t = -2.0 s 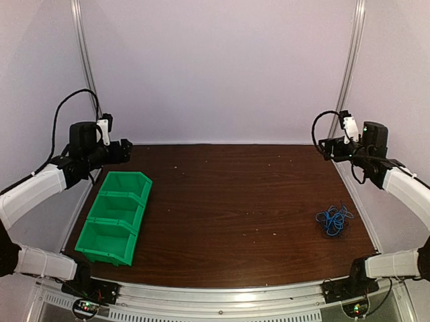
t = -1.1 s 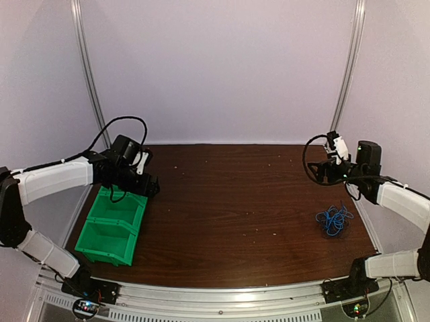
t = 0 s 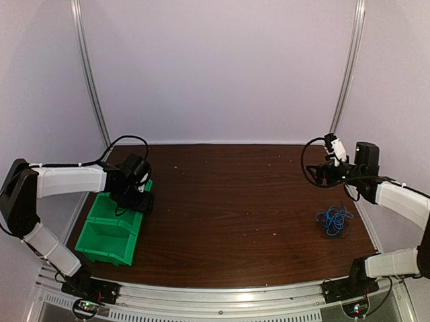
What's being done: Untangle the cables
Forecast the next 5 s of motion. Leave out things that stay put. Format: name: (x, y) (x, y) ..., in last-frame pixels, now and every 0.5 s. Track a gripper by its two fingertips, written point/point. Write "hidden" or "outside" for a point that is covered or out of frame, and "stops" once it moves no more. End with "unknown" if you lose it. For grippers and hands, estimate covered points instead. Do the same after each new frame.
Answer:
green three-compartment bin: (116, 216) (118, 215) (125, 214) (166, 204) (202, 192) (218, 186) (219, 184) stops
light blue cable: (334, 221) (334, 221) (334, 221) (334, 221) (334, 221) (334, 221) (334, 221) (334, 221) (332, 222) (301, 229) (209, 240)
light blue cable: (335, 221) (335, 221) (335, 221) (335, 221) (335, 221) (335, 221) (335, 221) (335, 221) (332, 223) (302, 230) (211, 240)
dark blue and black cable tangle: (335, 224) (335, 224) (335, 224) (335, 224) (335, 224) (335, 224) (335, 224) (335, 224) (334, 224) (310, 228) (219, 236)
left gripper: (150, 209)/(148, 199) (152, 208)/(150, 203) (156, 206)/(154, 202) (192, 206)/(190, 201) (221, 207)/(219, 203) (231, 208)/(233, 202) (237, 208)/(245, 198) (243, 207)/(258, 194) (236, 212)/(251, 196) (209, 203)/(218, 183) (168, 194)/(174, 172)
right gripper: (307, 172)/(308, 166) (307, 172)/(308, 166) (307, 172)/(308, 166) (308, 172)/(308, 166) (308, 172)/(308, 167) (314, 179)/(314, 173) (328, 194)/(325, 188) (342, 209)/(337, 203) (340, 222)/(335, 216) (300, 231)/(299, 227) (218, 234)/(217, 229)

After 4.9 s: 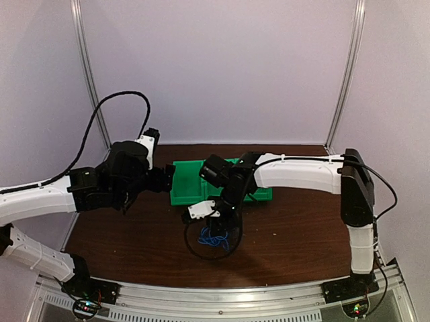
light blue cable: (213, 238) (186, 250) (180, 253) (182, 254) (183, 254) (182, 254) (180, 243) (140, 148) (121, 116) (172, 165) (196, 167)
light blue cable: (214, 239) (189, 250) (184, 253) (186, 254) (187, 254) (186, 255) (189, 252) (196, 250) (202, 247) stops
dark blue and black cable tangle: (222, 235) (200, 241) (195, 243) (195, 244) (195, 245) (195, 245) (197, 245) (203, 243) (210, 241) stops
left gripper: (168, 190)/(173, 167) (170, 220)/(178, 204) (168, 219)/(170, 213) (168, 240)/(167, 234) (168, 247)/(167, 242) (171, 243)/(170, 239) (168, 214)/(168, 211) (133, 132)/(133, 129) (114, 99)/(114, 96) (156, 147)/(156, 145) (180, 151)/(180, 148)
right gripper: (216, 235)/(215, 231) (231, 226)/(230, 214) (210, 228)/(209, 215) (202, 241)/(198, 231) (200, 247)/(196, 239) (196, 247)/(194, 242) (198, 249)/(197, 245) (207, 249)/(206, 245) (214, 241)/(212, 235) (219, 211)/(220, 197) (225, 189)/(228, 175)

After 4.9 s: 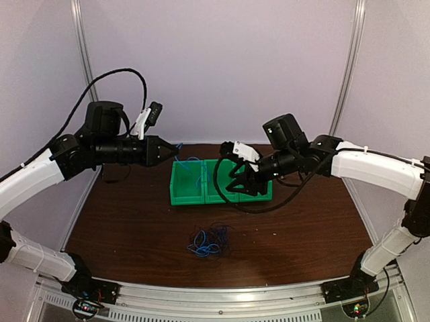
light blue cable: (195, 168) (203, 164) (206, 166) (209, 166) (216, 178) (219, 177) (218, 170) (218, 173) (229, 169) (229, 162) (205, 160)
left gripper: (179, 152)/(179, 149) (190, 148)/(190, 146) (193, 148)/(193, 146) (194, 149)/(194, 147) (199, 173)/(198, 170) (207, 199)/(203, 192) (214, 208)/(204, 198) (214, 204)/(211, 200) (203, 215)/(202, 213) (196, 200)/(195, 197) (185, 175)/(183, 173)
right gripper: (226, 188)/(229, 174) (214, 191)/(218, 177) (211, 182)/(213, 177) (218, 182)/(219, 179) (225, 173)/(226, 170) (228, 157)/(229, 155) (230, 148)/(230, 146) (230, 148)/(231, 146) (266, 121)/(266, 119) (262, 122)/(263, 120) (225, 150)/(226, 147)

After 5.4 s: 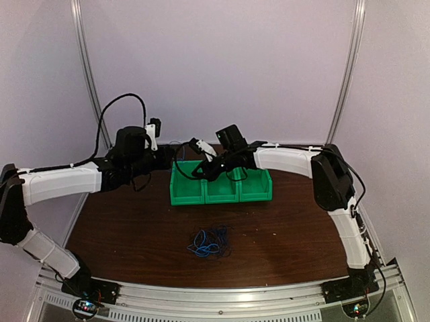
light blue cable: (184, 158) (185, 167) (186, 176) (187, 185) stops
left gripper: (175, 154)/(173, 151) (182, 161)/(181, 159) (189, 169)/(188, 166) (191, 176)/(189, 171) (192, 173)/(188, 167) (189, 173)/(181, 167) (188, 210)/(183, 203) (194, 234)/(190, 228) (201, 235)/(197, 230) (204, 234)/(201, 229) (205, 231)/(203, 227)
right gripper: (193, 175)/(193, 172) (221, 172)/(223, 166) (250, 173)/(255, 164) (282, 184)/(288, 174) (283, 183)/(288, 172) (282, 187)/(287, 175) (274, 197)/(278, 186) (241, 227)/(239, 208) (222, 243)/(218, 226) (218, 244)/(214, 230) (217, 240)/(214, 232)

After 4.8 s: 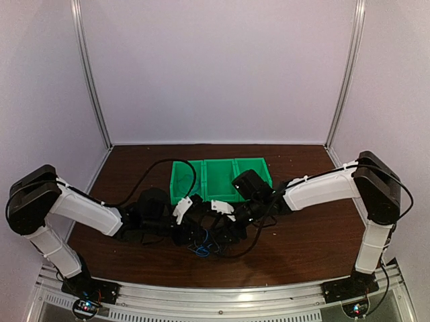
light blue cable: (203, 246) (205, 240) (203, 223) (198, 225) (200, 234) (204, 235) (204, 234) (208, 207) (217, 161) (242, 137) (258, 136)
dark blue and black cable tangle: (213, 240) (215, 241) (211, 228) (206, 228) (207, 234) (208, 234) (208, 234) (210, 233) stops
left gripper: (205, 233)/(203, 229) (203, 224)/(202, 221) (187, 199)/(186, 197) (186, 206)/(185, 203) (198, 219)/(198, 216) (205, 218)/(204, 216) (208, 222)/(206, 217) (214, 226)/(211, 219) (222, 227)/(221, 222) (225, 225)/(223, 219) (227, 213)/(223, 205)
right gripper: (217, 242)/(213, 231) (220, 235)/(219, 231) (248, 227)/(248, 224) (256, 218)/(256, 208) (231, 219)/(233, 203) (212, 220)/(215, 209) (209, 215)/(210, 211) (211, 181)/(211, 178) (214, 123)/(214, 119) (242, 102)/(242, 99) (260, 109)/(260, 106)

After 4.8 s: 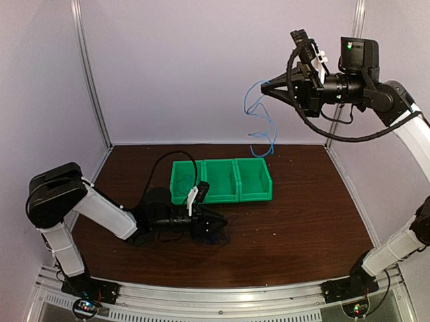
light blue cable: (260, 122) (254, 165) (253, 197) (253, 200) (249, 196) (217, 166) (196, 165) (190, 174) (190, 182) stops
left gripper: (227, 223)/(224, 217) (226, 193)/(221, 183) (240, 173)/(232, 163) (248, 179)/(243, 171) (246, 177)/(244, 173) (214, 150)/(214, 148) (194, 146)/(193, 143) (189, 155)/(187, 152) (192, 172)/(190, 169) (196, 177)/(192, 173) (194, 172)/(190, 167)
right gripper: (261, 90)/(261, 87) (257, 148)/(257, 145) (256, 169)/(256, 166) (255, 172)/(255, 169) (273, 168)/(276, 155) (289, 183)/(296, 170) (292, 188)/(300, 175) stops

